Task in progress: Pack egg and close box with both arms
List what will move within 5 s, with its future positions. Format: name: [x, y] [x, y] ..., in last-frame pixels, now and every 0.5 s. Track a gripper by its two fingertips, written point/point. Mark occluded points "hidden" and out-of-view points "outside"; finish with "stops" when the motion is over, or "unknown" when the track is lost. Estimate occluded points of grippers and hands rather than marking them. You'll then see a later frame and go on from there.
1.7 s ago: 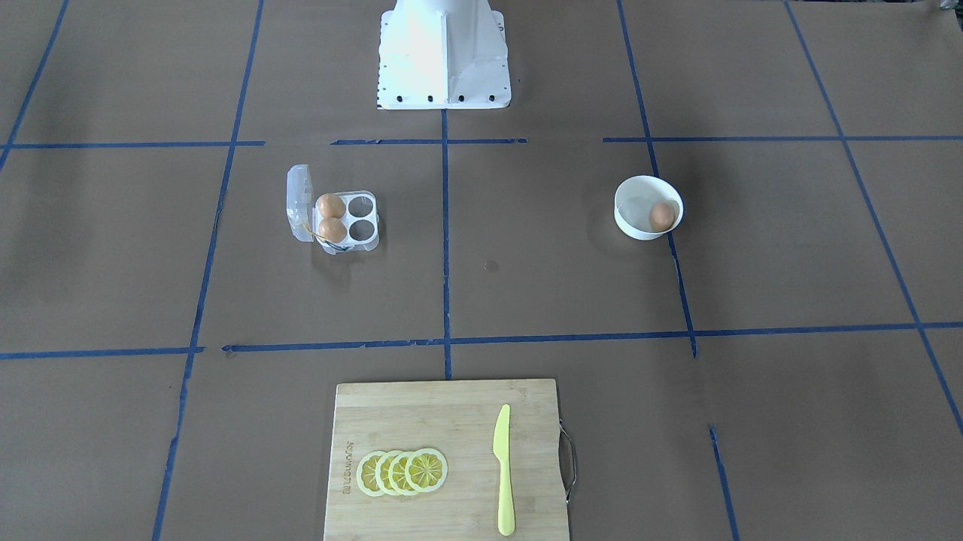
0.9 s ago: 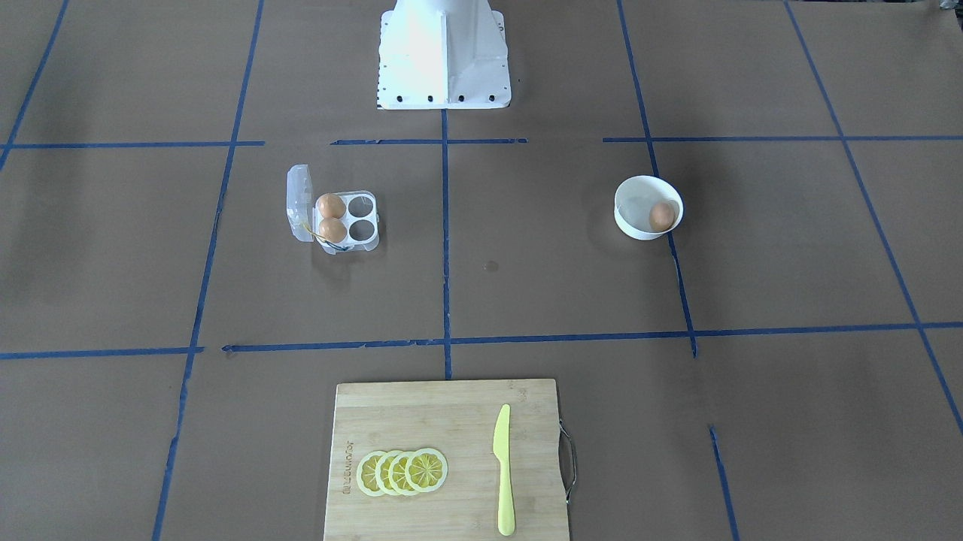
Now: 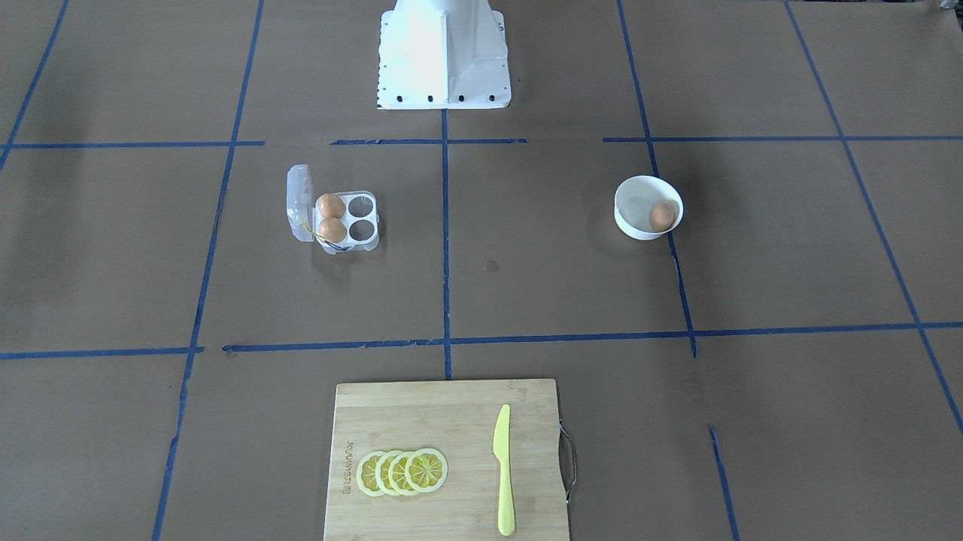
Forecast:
robot's left gripper: outside outside [894, 227]/[842, 184] [783, 216]/[735, 183] [704, 213]/[660, 190] [686, 213]/[647, 197] [679, 216]/[643, 200] [675, 219]/[639, 204] [668, 220]/[632, 204] [664, 220]/[631, 205] [659, 218]/[628, 204]

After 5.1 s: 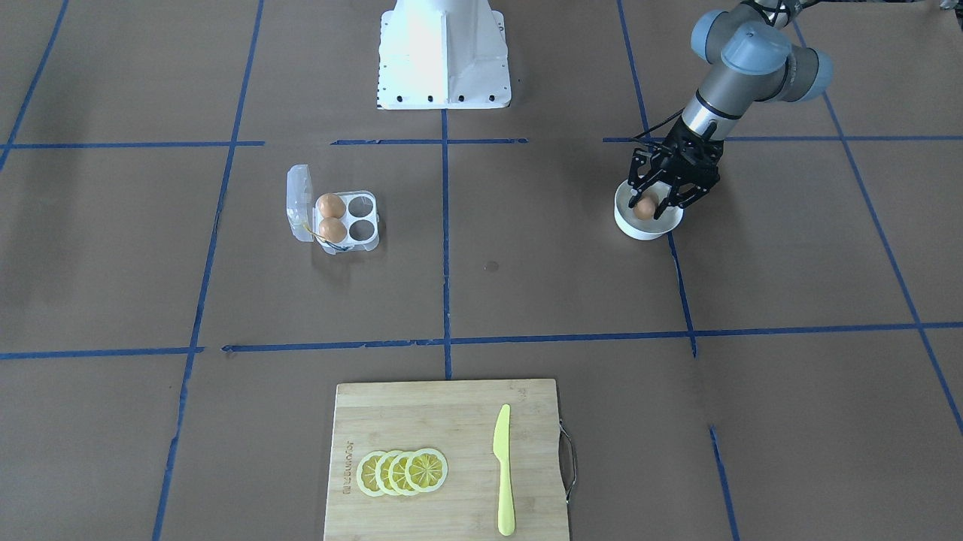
brown egg: [645, 207] [609, 209] [572, 211] [496, 202] [404, 187] [365, 184] [346, 185] [354, 193] stops
robot's left gripper: [656, 217]/[629, 205] [646, 213]/[624, 202] [603, 221]/[582, 203] [498, 216]/[482, 194] [402, 203]/[390, 182] [357, 198]/[345, 178] [349, 200]/[338, 180] [349, 201]/[338, 181] stops

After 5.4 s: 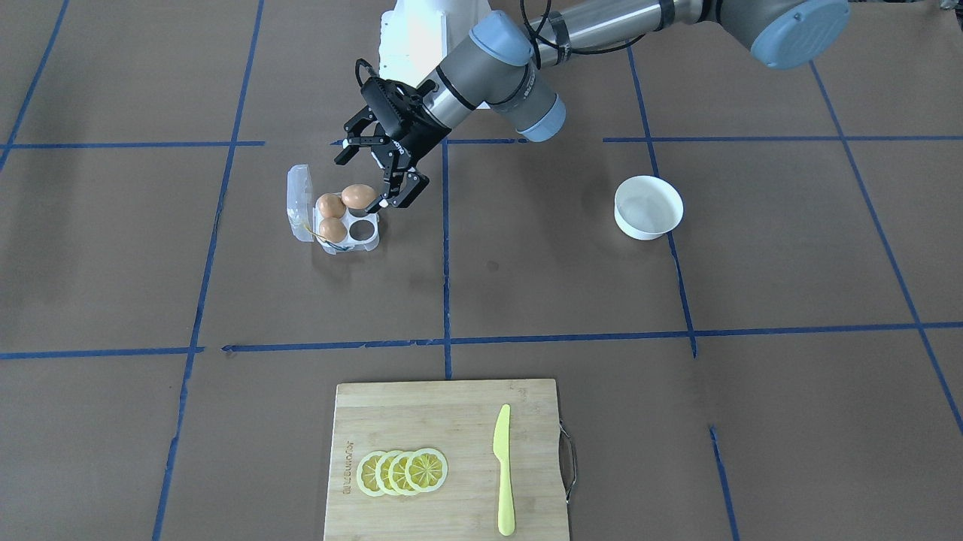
robot's left gripper: [369, 212]/[341, 168] [480, 239]/[441, 197] [692, 285]/[636, 244] outside/[910, 261] outside outside outside stops
robot's right gripper: outside outside outside outside outside outside [114, 192]/[107, 193] [244, 192]/[244, 192] [345, 188]/[345, 188] [334, 196]/[334, 196] [267, 225]/[267, 225]

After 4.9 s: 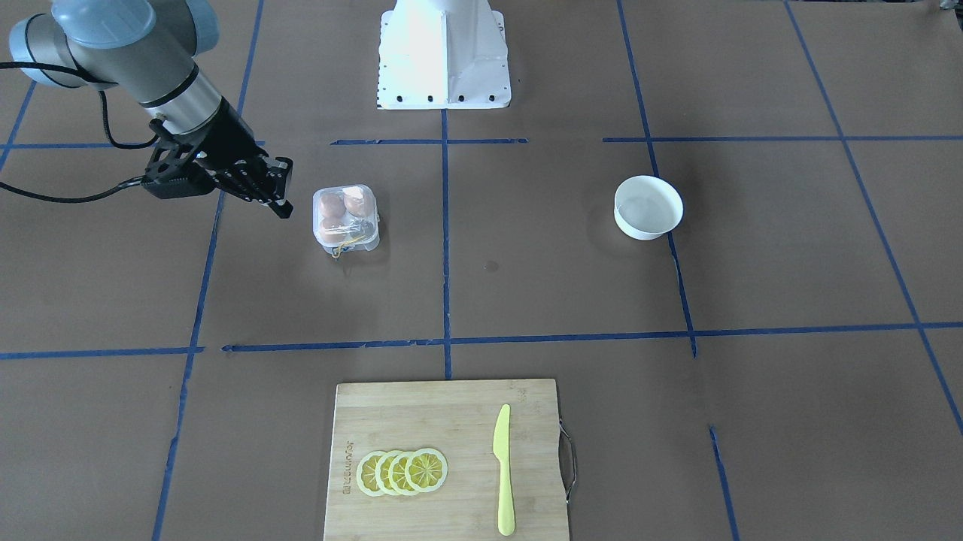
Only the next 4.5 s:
robot's right gripper: [292, 215]/[292, 215] [174, 245]/[173, 245] [17, 231]/outside outside outside outside stops

